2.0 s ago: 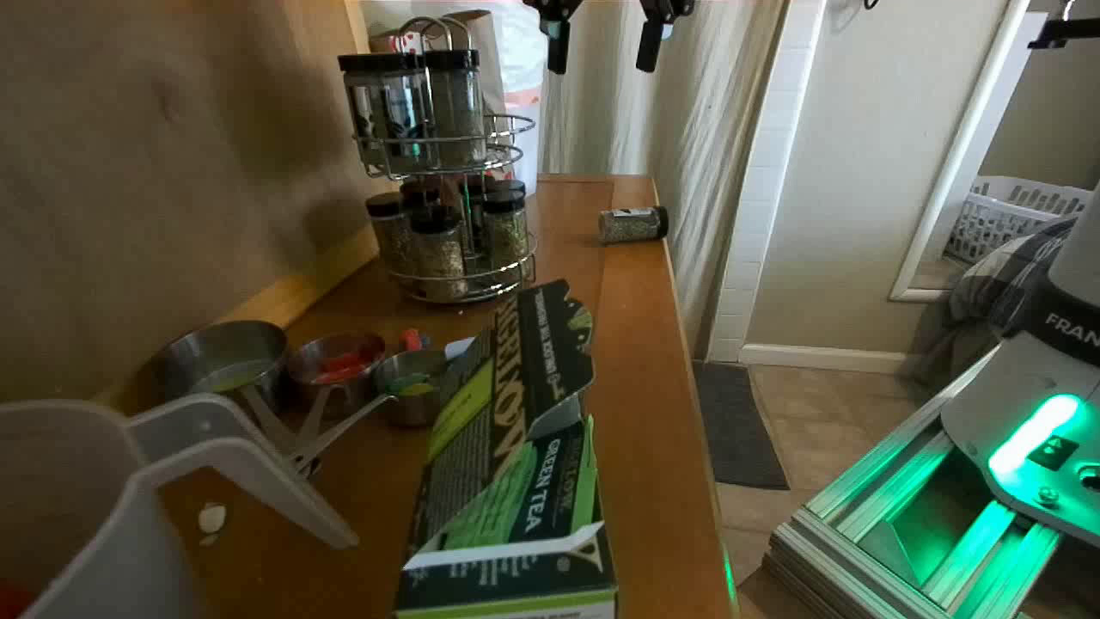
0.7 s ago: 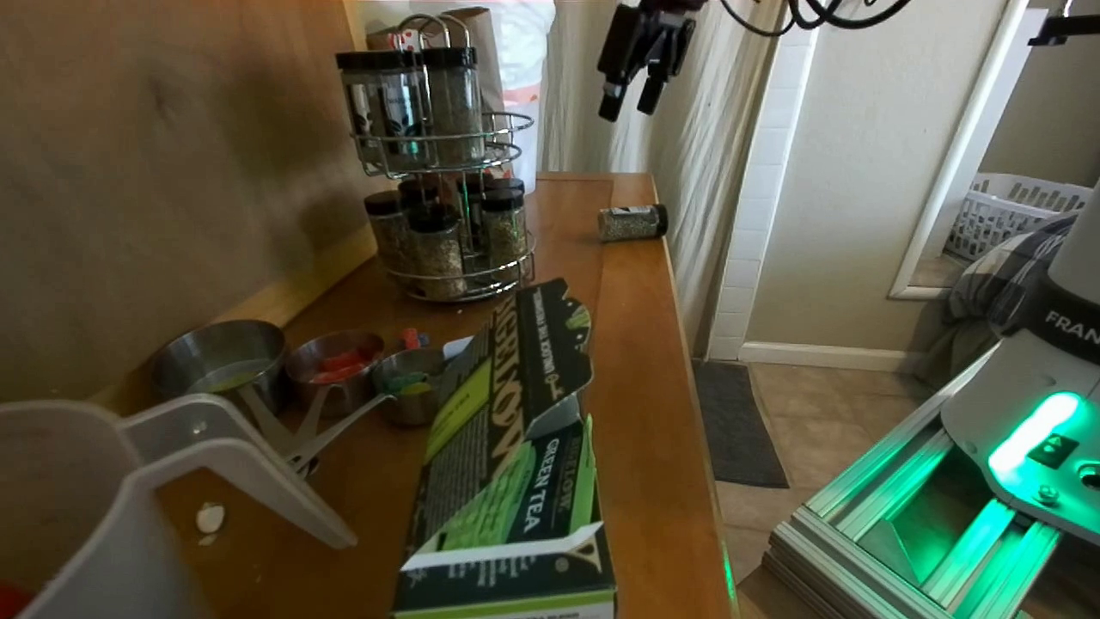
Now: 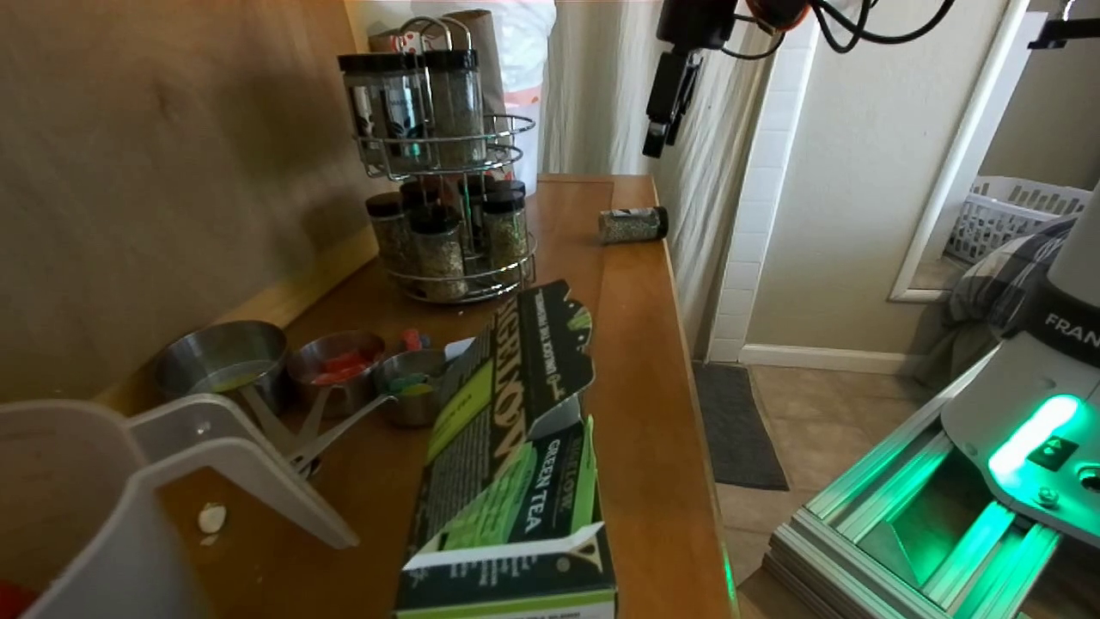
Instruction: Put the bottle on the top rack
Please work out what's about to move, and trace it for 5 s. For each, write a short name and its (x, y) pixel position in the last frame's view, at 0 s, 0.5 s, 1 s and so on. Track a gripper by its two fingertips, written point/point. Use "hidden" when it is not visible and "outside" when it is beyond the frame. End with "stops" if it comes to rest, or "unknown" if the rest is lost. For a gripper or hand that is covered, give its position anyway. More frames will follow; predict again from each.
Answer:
gripper: (665, 144)/(651, 156) (665, 164)/(669, 188) (669, 186)/(688, 208) (662, 193)/(680, 216) (660, 196)/(679, 216) (676, 194)/(696, 209) (671, 188)/(690, 205) (673, 195)/(696, 211) (668, 208)/(694, 223) (662, 216)/(685, 230) (657, 215)/(675, 229)

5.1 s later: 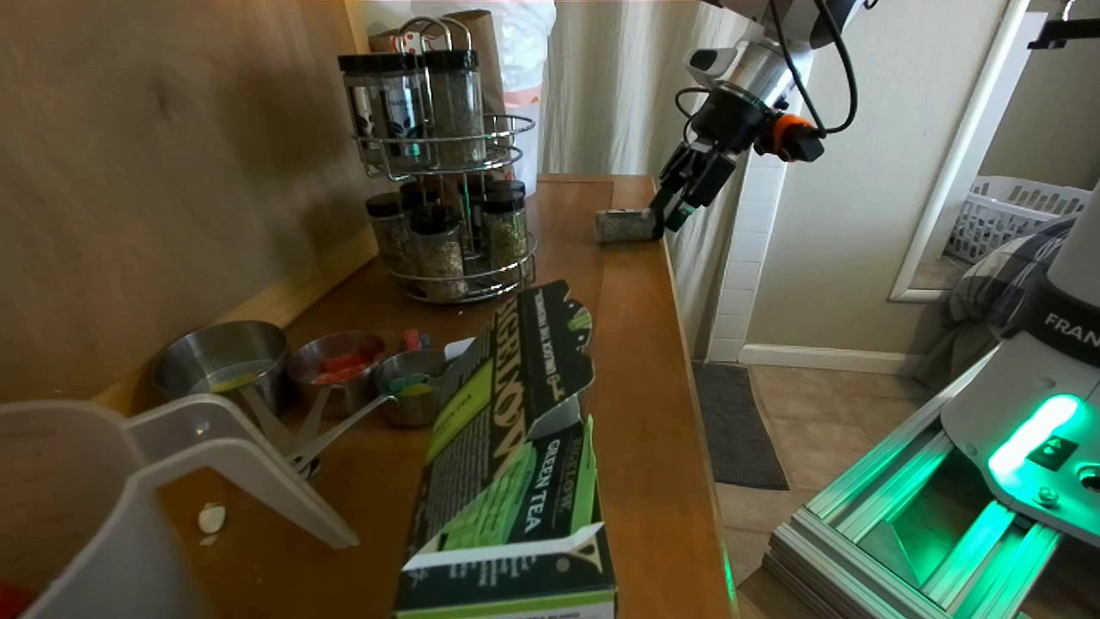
spice bottle with black lid: (629, 225) (629, 225) (629, 222) (618, 213) (629, 200) (663, 180) (633, 147) (655, 107) (647, 98) (627, 73) (602, 28)
gripper: (655, 215)/(671, 229) (643, 220)/(652, 232) (642, 219)/(649, 229) (621, 204)/(634, 221) (639, 180)/(655, 199) (673, 169)/(690, 187) (619, 129)/(634, 151) (657, 85)/(676, 106) (653, 77)/(673, 98) (616, 71)/(644, 87) (584, 9)/(620, 18)

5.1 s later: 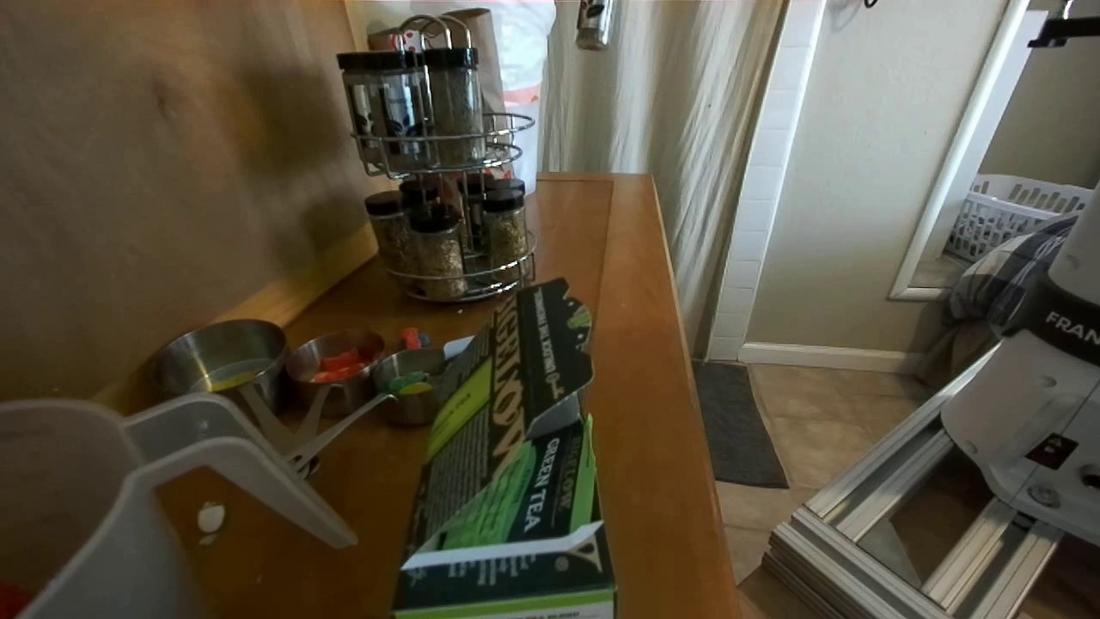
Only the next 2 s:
spice bottle with black lid: (595, 15) (557, 7) (518, 1) (493, 26) (498, 39)
gripper: outside outside outside outside/(498, 8) (469, 2)/(507, 16)

